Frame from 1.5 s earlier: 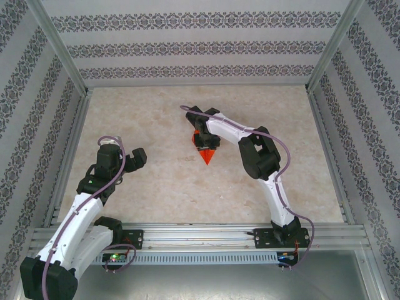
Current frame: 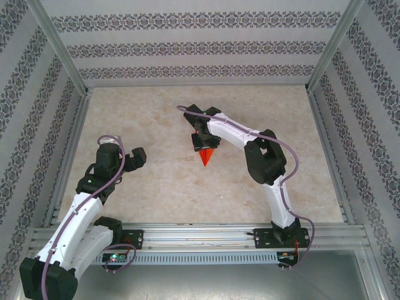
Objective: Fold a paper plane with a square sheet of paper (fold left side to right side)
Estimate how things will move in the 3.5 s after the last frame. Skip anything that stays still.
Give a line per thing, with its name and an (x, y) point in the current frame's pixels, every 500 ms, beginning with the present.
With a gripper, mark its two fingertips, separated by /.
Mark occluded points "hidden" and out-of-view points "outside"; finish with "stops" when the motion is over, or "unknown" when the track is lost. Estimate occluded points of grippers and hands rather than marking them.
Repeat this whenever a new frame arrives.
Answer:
robot's left gripper: (119, 158)/(140, 152) (118, 157)/(139, 151) (109, 147)/(132, 140) (108, 142)/(132, 135) (107, 139)/(131, 133) (107, 138)/(131, 132) (108, 139)/(132, 133) (105, 143)/(129, 139)
robot's right gripper: (201, 149)/(210, 148) (200, 148)/(221, 143) (219, 142)/(242, 139) (259, 135)/(283, 140) (269, 143)/(292, 148) (267, 143)/(290, 146) (259, 140)/(280, 140) (259, 136)/(280, 136)

